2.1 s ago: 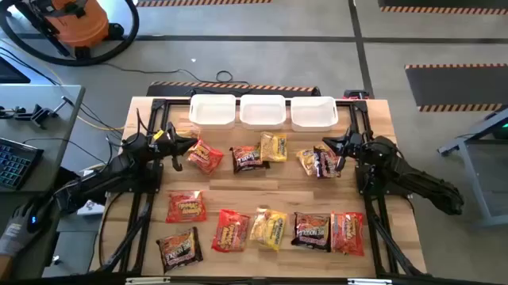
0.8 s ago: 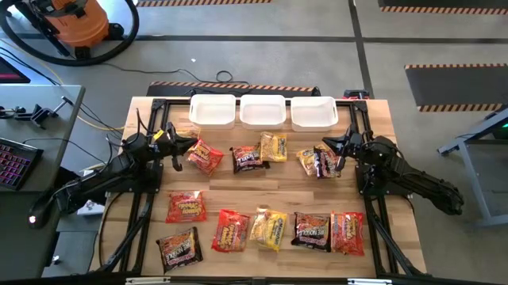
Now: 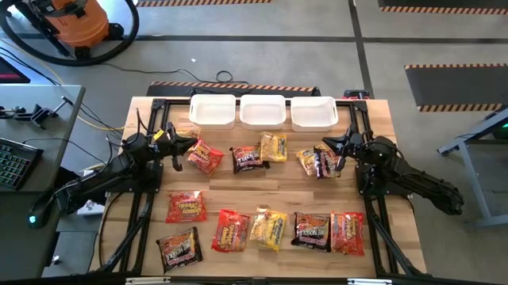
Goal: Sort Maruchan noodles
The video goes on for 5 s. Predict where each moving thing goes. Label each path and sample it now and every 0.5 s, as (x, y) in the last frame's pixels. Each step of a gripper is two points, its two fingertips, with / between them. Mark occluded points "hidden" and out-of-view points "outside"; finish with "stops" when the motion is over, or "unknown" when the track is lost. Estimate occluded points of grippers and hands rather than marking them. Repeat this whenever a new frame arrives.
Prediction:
robot's right gripper: (323, 139)/(323, 139) (323, 139)/(323, 139) (322, 139)/(322, 139) (339, 124)/(339, 124) (301, 134)/(303, 130) (277, 147)/(286, 144) (272, 151)/(282, 150) (276, 150)/(287, 150) (276, 149)/(286, 149) (274, 151)/(281, 150) (274, 149)/(274, 149)

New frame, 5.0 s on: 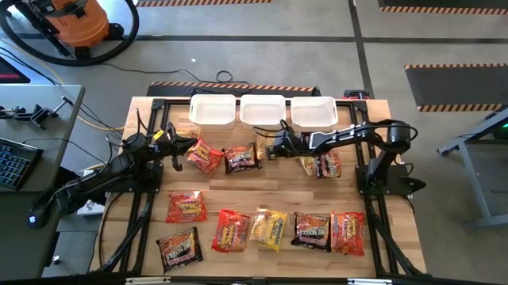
yellow noodle packet: (268, 146) (267, 147) (270, 147) (269, 147) (267, 146) (260, 145) (258, 144) (262, 144) (261, 143) (260, 143) (249, 145)
black noodle packet: (241, 158) (241, 158) (241, 158) (241, 158) (241, 159) (238, 159) (236, 160) (237, 159) (237, 159) (236, 160) (229, 165)
robot's right gripper: (274, 149)/(274, 149) (270, 145)/(270, 145) (272, 149)/(275, 148) (272, 151)/(284, 152) (271, 150)/(278, 151) (264, 144)/(264, 144) (253, 134)/(253, 134) (266, 146)/(273, 144) (266, 143)/(277, 140) (260, 145)/(269, 142) (255, 148)/(256, 147)

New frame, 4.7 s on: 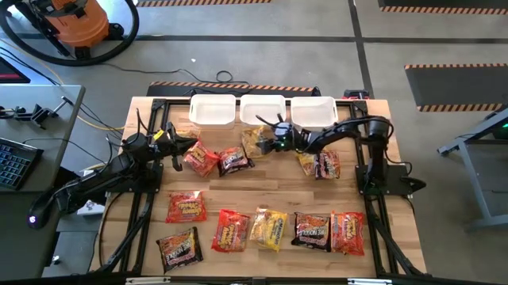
yellow noodle packet: (255, 142) (245, 147) (236, 153) (234, 163) (226, 164) (222, 165) (217, 165) (214, 141) (253, 122) (276, 111) (276, 111)
black noodle packet: (234, 161) (226, 169) (221, 175) (212, 183) (209, 187) (206, 190) stops
red noodle packet: (201, 158) (194, 162) (190, 165) (185, 169) (183, 171) stops
red noodle packet: (186, 207) (186, 207) (186, 207) (183, 211) (179, 212) (176, 214) stops
robot's right gripper: (256, 146)/(263, 144) (253, 147)/(253, 147) (243, 151)/(243, 151) (235, 166)/(240, 164) (226, 168)/(233, 166) (228, 168)/(229, 167) (223, 162)/(223, 162) (223, 140)/(223, 140) (272, 110)/(272, 110) (281, 105)/(281, 105) (279, 108)/(279, 108)

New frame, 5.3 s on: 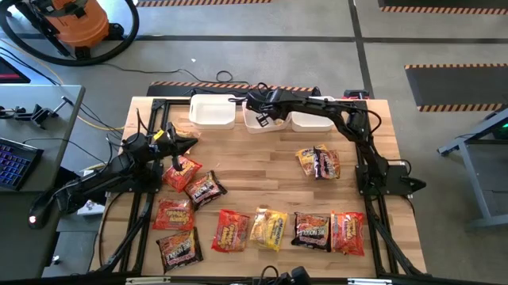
robot's left gripper: (198, 140)/(198, 140) (198, 140)/(198, 140) (198, 140)/(198, 140) (198, 140)/(198, 140) (198, 140)/(198, 140) (198, 140)/(198, 140) (198, 140)/(198, 140) (198, 140)/(198, 140) (198, 140)/(198, 140) (193, 134)/(193, 134) (190, 132)/(190, 132)
robot's right gripper: (278, 110)/(280, 109) (275, 103)/(279, 100) (256, 127)/(256, 127) (260, 134)/(261, 133) (259, 128)/(259, 128) (257, 123)/(258, 123) (236, 130)/(236, 130) (220, 146)/(220, 146) (239, 148)/(239, 148) (249, 156)/(249, 156) (255, 158)/(255, 158)

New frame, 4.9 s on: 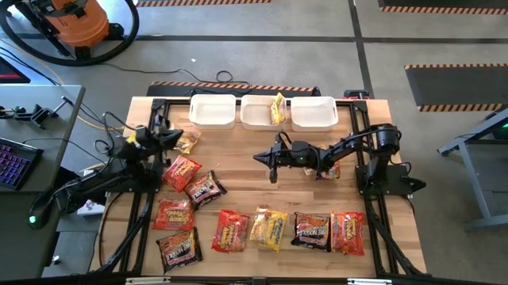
red noodle packet: (181, 173) (181, 173) (181, 173) (180, 173) (179, 173) (212, 161) (226, 152) (240, 144) (248, 143) stops
robot's left gripper: (185, 131)/(185, 131) (206, 137)/(206, 137) (204, 159)/(207, 164) (195, 163)/(198, 171) (197, 168)/(198, 168) (226, 144)/(226, 144) (246, 131)/(246, 131) (248, 127)/(248, 127) stops
robot's right gripper: (254, 157)/(254, 157) (258, 150)/(258, 150) (259, 147)/(259, 147) (259, 148)/(259, 148) (259, 147)/(259, 147) (256, 150)/(257, 144) (243, 152)/(249, 145) (242, 142)/(250, 137) (248, 144)/(256, 138) (246, 141)/(255, 135) (246, 139)/(254, 132)

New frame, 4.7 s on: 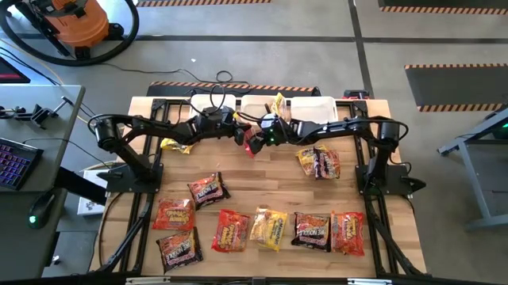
red noodle packet: (250, 141) (250, 139) (251, 138) (251, 138) (251, 137) (253, 130) (258, 125) (265, 121) (310, 108) (325, 106) (326, 107)
robot's left gripper: (251, 126)/(251, 126) (254, 125)/(254, 125) (254, 124)/(254, 124) (251, 123)/(251, 123) (253, 123)/(253, 124) (254, 124)/(254, 124) (251, 120)/(252, 121) (228, 123)/(229, 124) (226, 128)/(226, 129) stops
robot's right gripper: (247, 141)/(255, 135) (247, 140)/(255, 132) (246, 137)/(254, 129) (249, 142)/(256, 133) (247, 138)/(257, 130) (250, 135)/(258, 129) (253, 132)/(254, 131) (269, 121)/(269, 121) (315, 108)/(315, 107) (325, 106)/(326, 105) (326, 108)/(326, 108)

